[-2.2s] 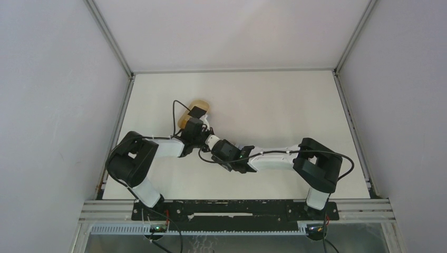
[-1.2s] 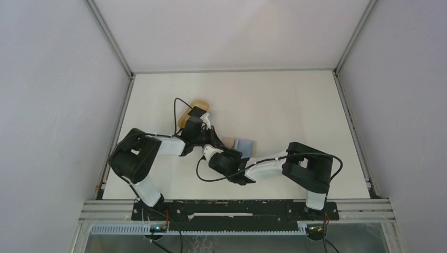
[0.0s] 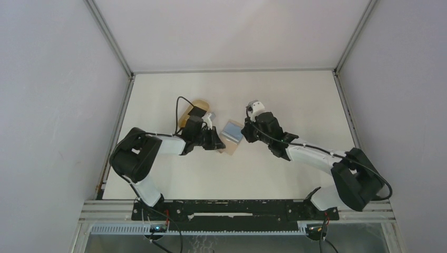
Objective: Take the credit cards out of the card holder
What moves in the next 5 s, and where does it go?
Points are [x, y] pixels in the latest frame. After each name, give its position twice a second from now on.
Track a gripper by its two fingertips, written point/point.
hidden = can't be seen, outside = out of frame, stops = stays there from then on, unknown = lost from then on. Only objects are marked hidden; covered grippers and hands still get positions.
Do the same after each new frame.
robot's left gripper: [225, 147]/[225, 147] [225, 151]/[226, 151] [227, 152]/[227, 152] [228, 153]/[228, 153] [230, 153]/[230, 153] [230, 153]/[230, 153] [219, 146]/[224, 146] [210, 143]/[216, 142] [221, 146]/[227, 146] [224, 150]/[229, 149] [225, 150]/[230, 149]
robot's right gripper: [243, 130]/[244, 130] [238, 132]/[242, 131] [239, 131]/[244, 130] [237, 132]/[242, 131] [231, 142]/[233, 141] [230, 150]/[232, 149] [230, 152]/[231, 151] [229, 153]/[232, 152] [229, 154]/[232, 152] [243, 135]/[248, 135] [231, 134]/[236, 134]

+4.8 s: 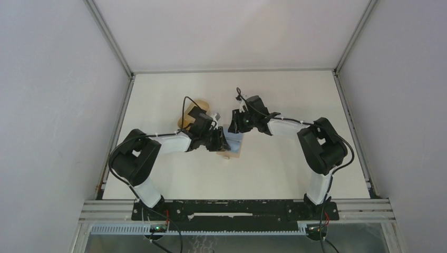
tan card holder with blue sleeves: [231, 141] [231, 141] [233, 141] [234, 141] [235, 141] [235, 140] [236, 148] [237, 156] [235, 158] stops
robot's left gripper: [225, 150]/[230, 149] [225, 150]/[230, 149] [227, 149]/[231, 148] [227, 149]/[231, 148] [228, 149]/[232, 148] [228, 149]/[232, 148] [227, 150]/[231, 149] [213, 131]/[220, 129] [221, 139]/[228, 136] [229, 143]/[234, 136] [227, 150]/[232, 143]
robot's right gripper: [230, 130]/[235, 129] [231, 139]/[235, 138] [237, 125]/[246, 124] [231, 133]/[240, 130] [229, 136]/[244, 130] [230, 139]/[235, 136] [235, 146]/[237, 145] [235, 154]/[235, 154] stops

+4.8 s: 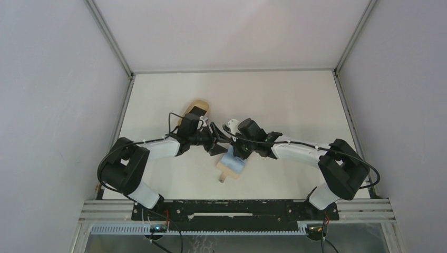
tan card holder with blue sleeves: [234, 161] [236, 160] [227, 159] [229, 162] [231, 164] [230, 159] [224, 136] [220, 125] [215, 117] [212, 111] [212, 110]
black credit card: [240, 152] [242, 151] hidden hidden hidden hidden [227, 126] [218, 117] [211, 108] [208, 104] [208, 103]
robot's left gripper: [228, 150]/[233, 142] [227, 151]/[233, 146] [226, 147]/[232, 142] [233, 143]/[236, 138] [240, 158]/[242, 155] [240, 152]/[240, 152] [232, 124]/[232, 124] [219, 108]/[219, 108] [211, 103]/[211, 103] [209, 99]/[209, 99] [210, 99]/[210, 99]
robot's right gripper: [235, 154]/[235, 154] [235, 155]/[235, 155] [227, 153]/[227, 153] [229, 156]/[229, 156] [231, 158]/[231, 158] [232, 155]/[232, 155] [224, 169]/[226, 163] [233, 119]/[239, 115] [224, 107]/[226, 109] [223, 104]/[222, 108] [221, 105]/[220, 109]

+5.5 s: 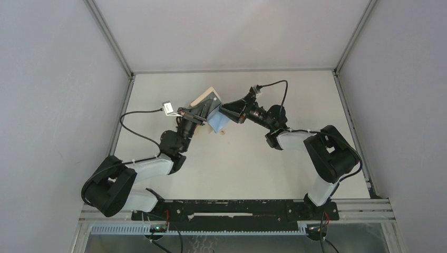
tan card holder with blue sleeves: [212, 110] [212, 111] [213, 111] [214, 110] [218, 107] [219, 106] [221, 105] stops
black credit card: [209, 103] [209, 104] [210, 104] [210, 103] [213, 102] [215, 101] [216, 101] [218, 101] [218, 102] [219, 103] [220, 106]
robot's left gripper: [210, 99]/[210, 99] [211, 100]/[211, 100] [211, 100]/[211, 100] [211, 100]/[212, 100] [217, 100]/[218, 100] [219, 100]/[219, 100] [222, 107]/[228, 106] [225, 110]/[230, 109] [224, 108]/[228, 107] [217, 105]/[221, 106] [213, 107]/[215, 106]
robot's right gripper: [220, 105]/[219, 109] [220, 103]/[219, 105] [219, 102]/[219, 105] [219, 102]/[219, 104] [221, 99]/[220, 101] [222, 99]/[222, 101] [223, 98]/[222, 100] [221, 97]/[221, 99] [222, 98]/[221, 99] [226, 95]/[225, 96] [226, 96]/[225, 97]

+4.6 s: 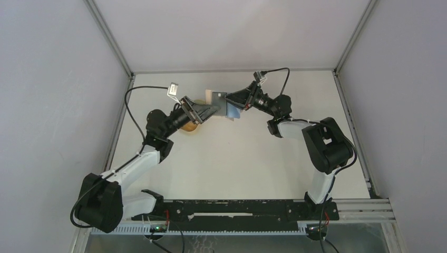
tan card holder with blue sleeves: [223, 105] [224, 107] [226, 110] [224, 111] [224, 112] [222, 114] [213, 124] [204, 146] [202, 167] [205, 169] [206, 169]
black credit card: [219, 103] [221, 107] [222, 110] [221, 112] [223, 113] [229, 113] [227, 96] [211, 96] [197, 111] stops
robot's left gripper: [215, 106]/[219, 106] [214, 107]/[215, 107] [214, 108]/[214, 108] [213, 109]/[213, 109] [211, 110]/[211, 110] [210, 111]/[210, 111] [203, 118]/[203, 118] [193, 144]/[193, 144] [193, 163]/[193, 163] [196, 164]/[196, 164] [198, 165]/[198, 165]
robot's right gripper: [226, 95]/[225, 96] [226, 96]/[225, 97] [225, 98]/[224, 99] [220, 110]/[220, 110] [220, 112]/[220, 112] [229, 110]/[229, 111] [241, 105]/[241, 105] [200, 95]/[200, 95] [196, 108]/[196, 108] [196, 110]/[196, 110] [198, 111]/[198, 111]

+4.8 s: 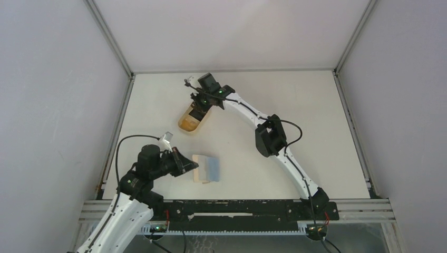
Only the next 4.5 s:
tan card holder with blue sleeves: [206, 169] [207, 169] [207, 168] [219, 135] [225, 123] [228, 119] [227, 119] [226, 118] [231, 115] [238, 113]
robot's left gripper: [197, 164]/[197, 164] [198, 165]/[198, 165] [199, 164]/[199, 164] [209, 128]/[209, 128] [221, 117]/[221, 117] [223, 113]/[223, 113] [225, 113]/[225, 113] [224, 112]/[224, 112] [224, 113]/[224, 113] [229, 108]/[229, 108]
robot's right gripper: [198, 110]/[198, 110] [198, 112]/[200, 110] [209, 103]/[212, 100] [229, 94]/[236, 90] [231, 127]/[238, 123] [222, 128]/[235, 120] [221, 127]/[234, 120] [231, 121]/[245, 117] [242, 120]/[255, 117] [238, 119]/[240, 116]

